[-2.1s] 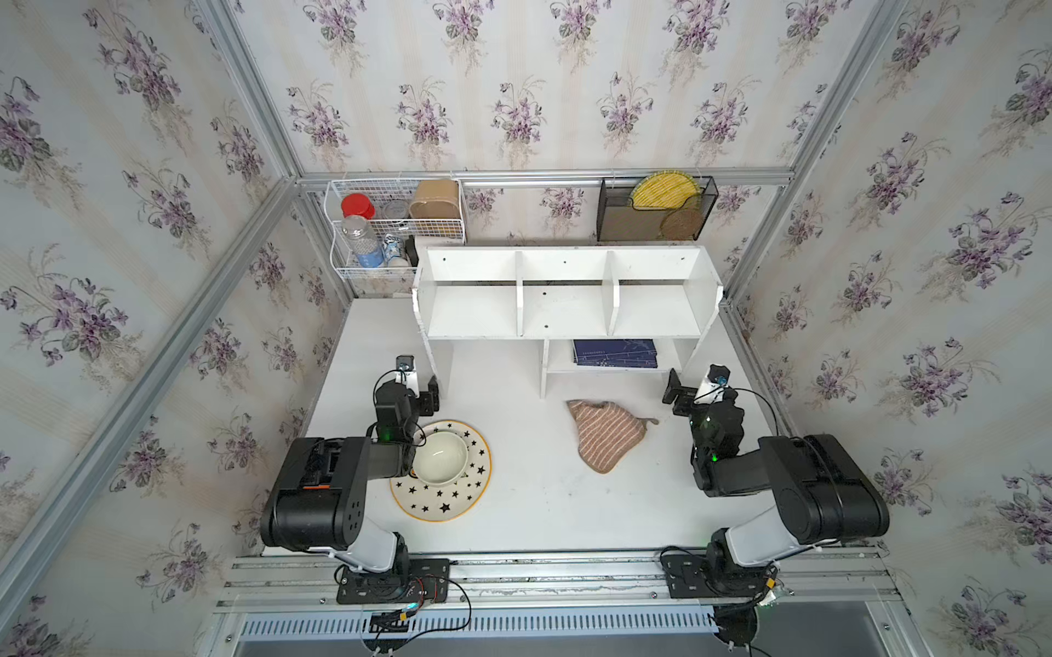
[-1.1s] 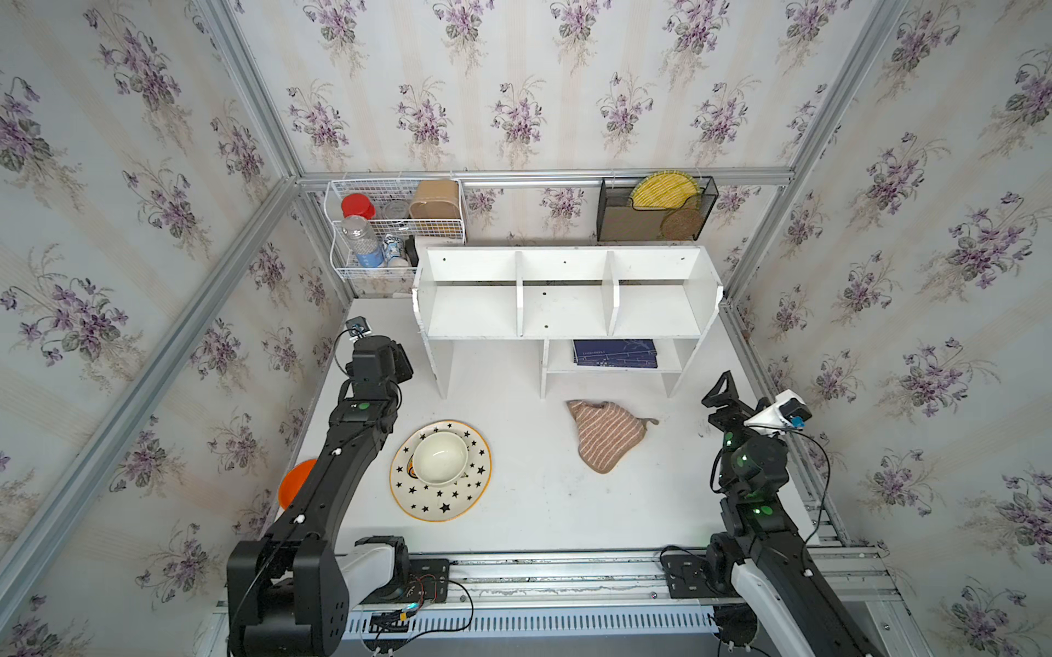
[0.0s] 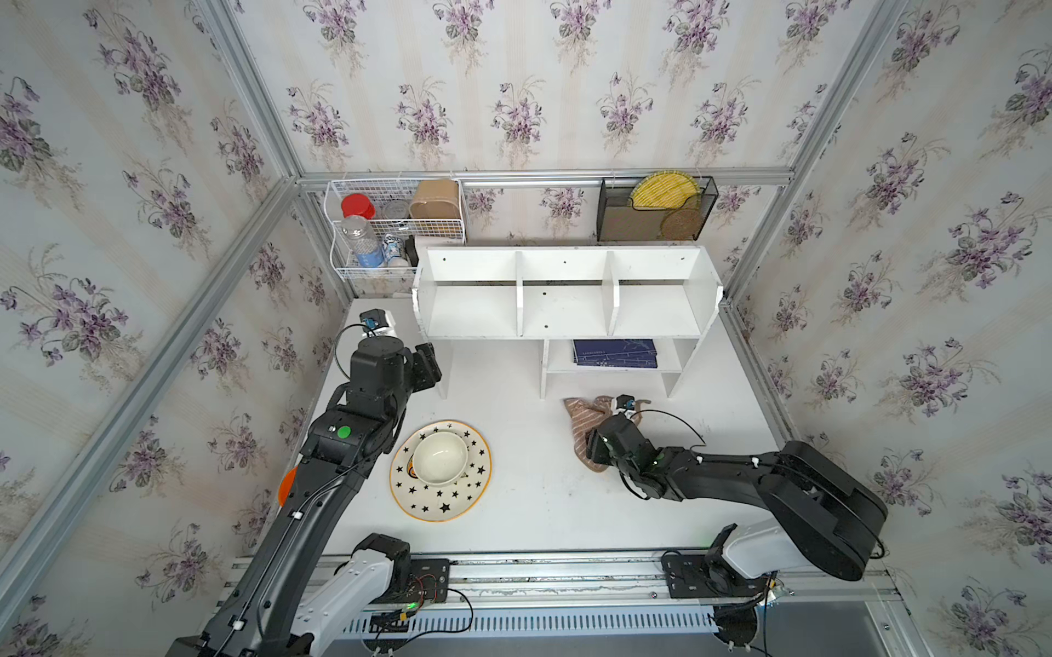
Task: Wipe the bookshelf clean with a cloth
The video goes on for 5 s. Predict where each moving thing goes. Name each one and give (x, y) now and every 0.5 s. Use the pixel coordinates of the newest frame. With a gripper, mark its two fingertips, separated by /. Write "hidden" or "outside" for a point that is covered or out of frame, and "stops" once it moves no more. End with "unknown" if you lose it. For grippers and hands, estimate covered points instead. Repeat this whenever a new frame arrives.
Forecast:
striped brown cloth: (598, 429) (576, 406) (555, 384) (546, 383) (543, 387) (585, 383) (654, 360) (673, 359) (679, 365) (685, 371) (678, 384)
robot's left gripper: (397, 355)/(431, 346) (391, 332)/(429, 323) (412, 317)/(433, 313) (417, 314)/(423, 314) stops
robot's right gripper: (587, 435)/(609, 438) (592, 426)/(594, 426) (562, 373)/(564, 373) (555, 406)/(556, 406) (555, 375)/(556, 375) (551, 369)/(553, 369) (660, 351)/(661, 351) (594, 355)/(596, 355) (639, 345)/(641, 346) (707, 372)/(708, 373) (709, 349)/(711, 350)

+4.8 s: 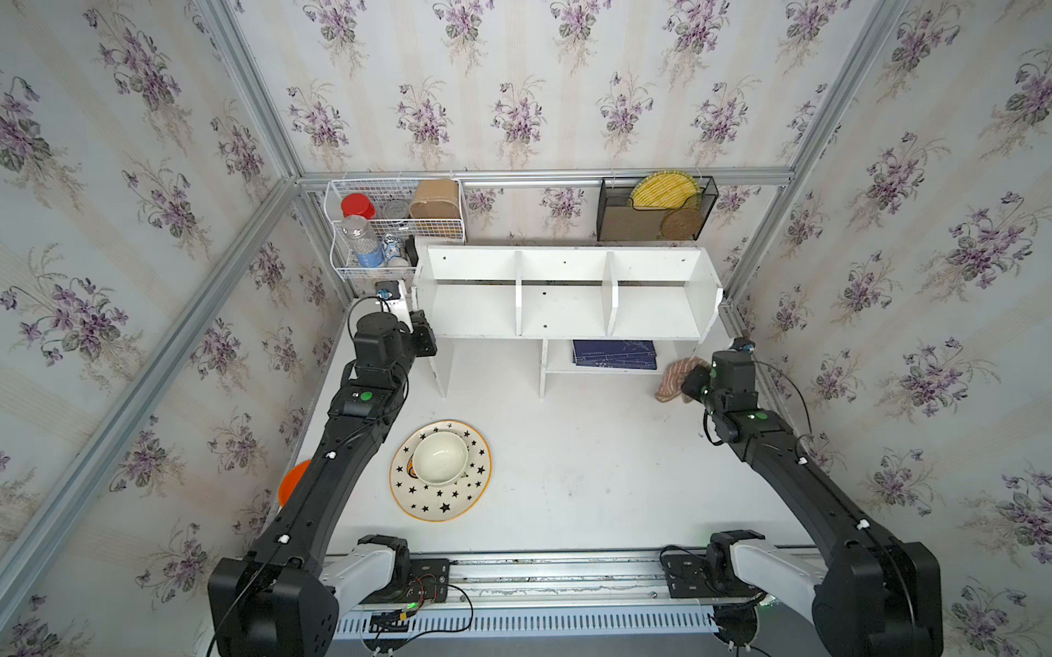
striped brown cloth: (679, 379) (677, 392) (633, 391) (561, 387) (555, 384) (564, 381) (640, 380) (698, 340) (689, 347) (677, 343) (567, 350)
robot's right gripper: (699, 370)/(701, 371) (698, 387)/(700, 388) (644, 388)/(645, 388) (557, 382)/(559, 382) (661, 381)/(663, 382) (565, 374)/(567, 374) (661, 377)/(662, 378) (714, 334)/(716, 335) (684, 390)/(685, 391) (698, 330)/(700, 331) (570, 344)/(571, 344)

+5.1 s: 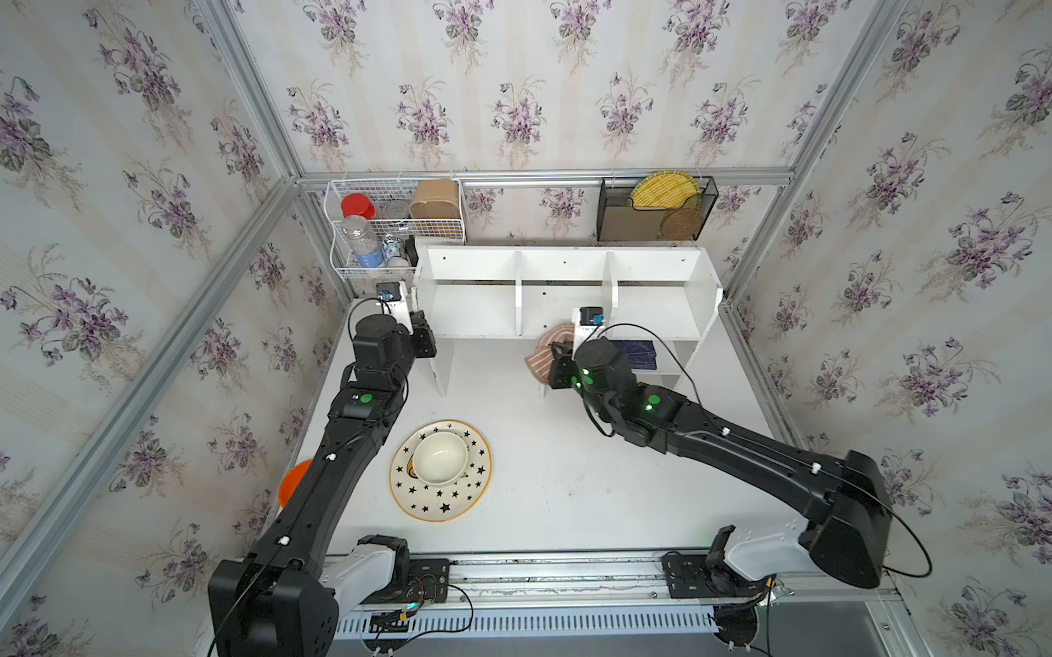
striped brown cloth: (551, 351) (480, 351) (485, 354) (470, 353) (527, 353) (487, 351) (462, 355) (437, 360) (474, 359) (510, 358) (524, 366)
robot's right gripper: (553, 343)/(554, 343) (482, 342)/(483, 342) (511, 354)/(513, 353) (455, 351)/(457, 350) (551, 346)/(552, 346) (490, 340)/(492, 340) (459, 366)/(460, 366) (455, 353)/(456, 353) (451, 393)/(452, 393) (519, 356)/(520, 356) (555, 393)/(557, 393)

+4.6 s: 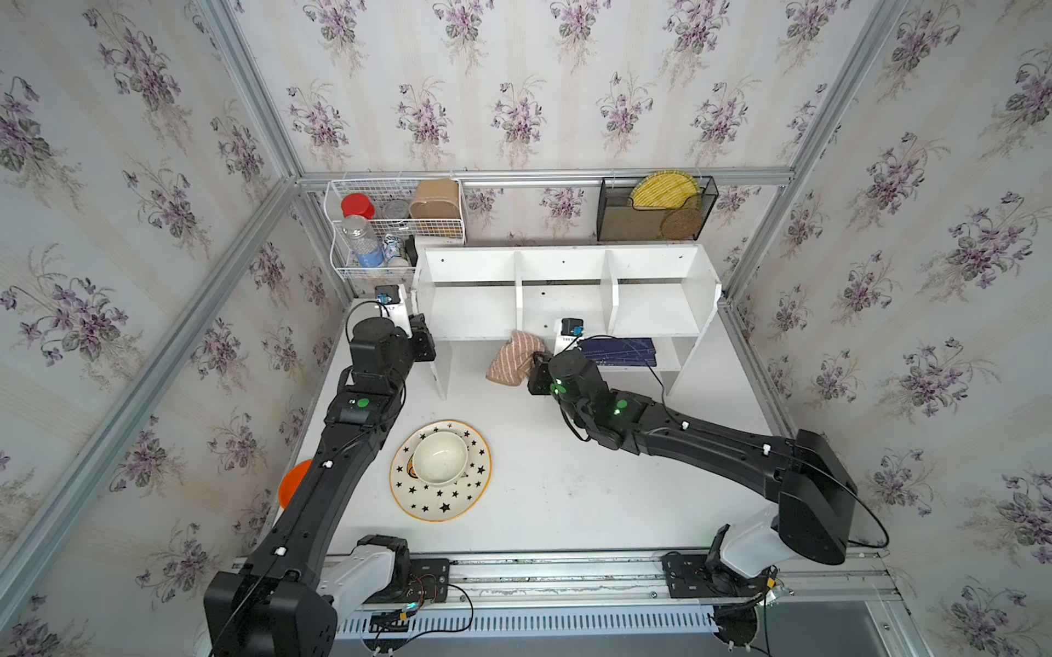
striped brown cloth: (518, 358) (525, 368) (533, 384) (541, 403) (561, 395) (598, 357) (635, 318) (639, 306) (639, 312) stops
robot's right gripper: (535, 353)/(536, 353) (553, 397)/(555, 397) (554, 361)/(556, 361) (551, 407)/(552, 407) (605, 402)/(607, 402) (683, 311)/(685, 312) (659, 304)/(683, 312) (648, 303)/(670, 310) (658, 312)/(665, 315) (650, 297)/(686, 307) (644, 309)/(670, 317)

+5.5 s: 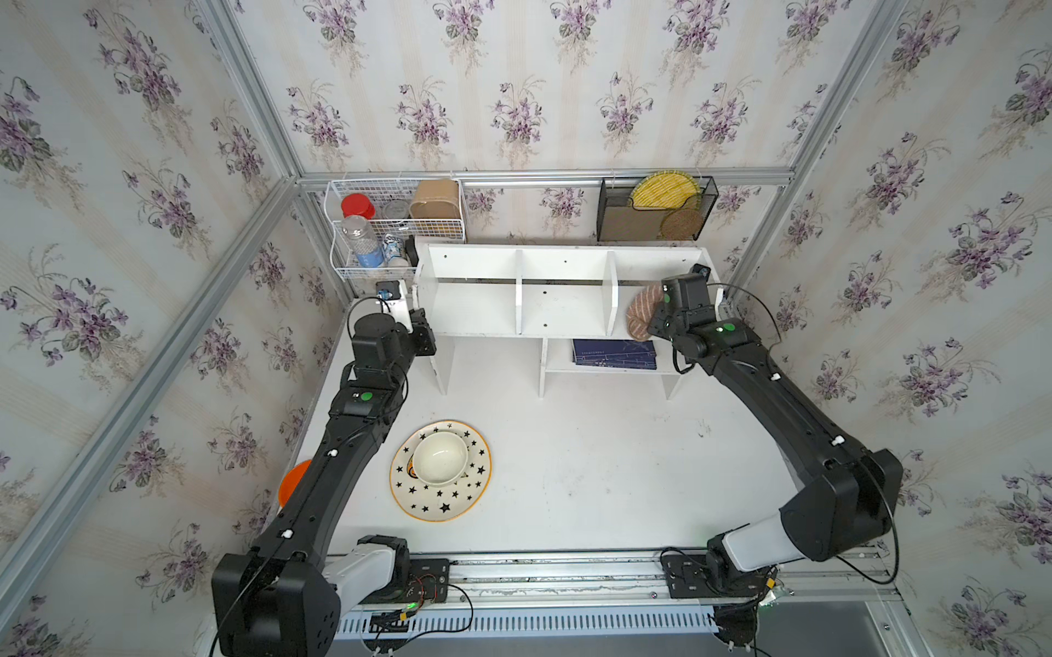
striped brown cloth: (648, 310) (646, 317) (638, 315) (642, 303) (648, 315) (641, 288) (631, 251) (656, 233) (681, 238) (649, 241) (637, 244)
robot's right gripper: (669, 315)/(671, 316) (657, 298)/(698, 310) (639, 316)/(679, 326) (657, 306)/(660, 307) (644, 318)/(647, 318) (664, 304)/(667, 305) (642, 251)/(645, 251) (661, 235)/(664, 236) (708, 243)/(712, 244) (636, 244)/(640, 245) (635, 252)/(638, 252)

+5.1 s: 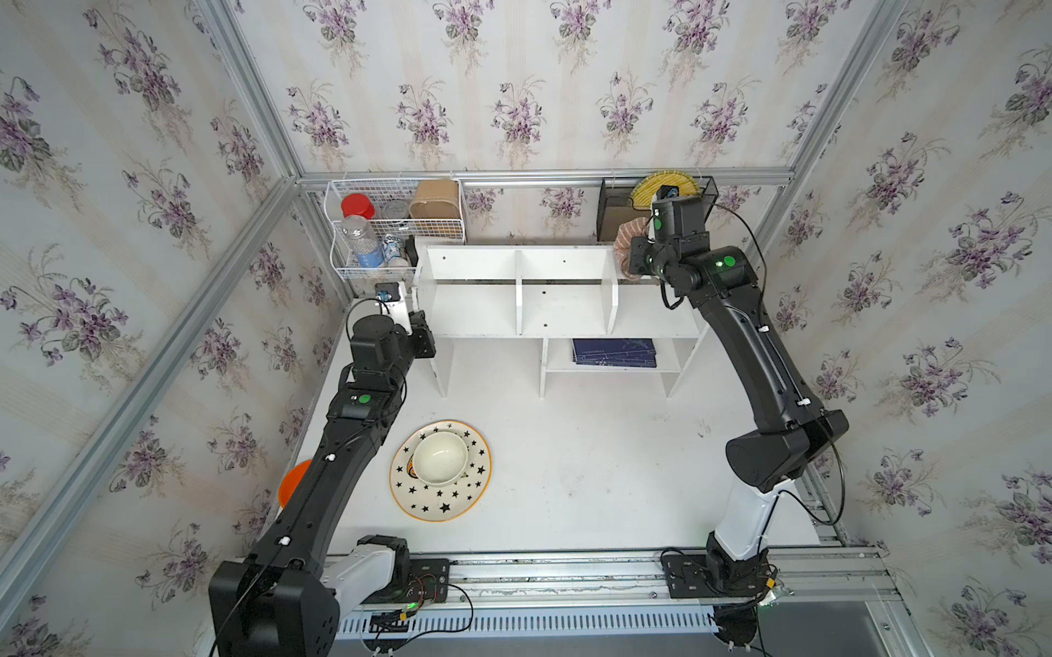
striped brown cloth: (634, 245) (688, 263) (685, 283) (651, 264) (662, 260) (705, 273) (619, 293) (551, 309) stops
robot's right gripper: (643, 247)/(646, 247) (706, 260)/(709, 260) (694, 295)/(698, 295) (667, 258)/(671, 258) (677, 247)/(681, 248) (719, 275)/(723, 276) (637, 297)/(640, 297) (563, 302)/(567, 302) (555, 311)/(580, 311) (558, 319)/(561, 319) (551, 311)/(553, 311)

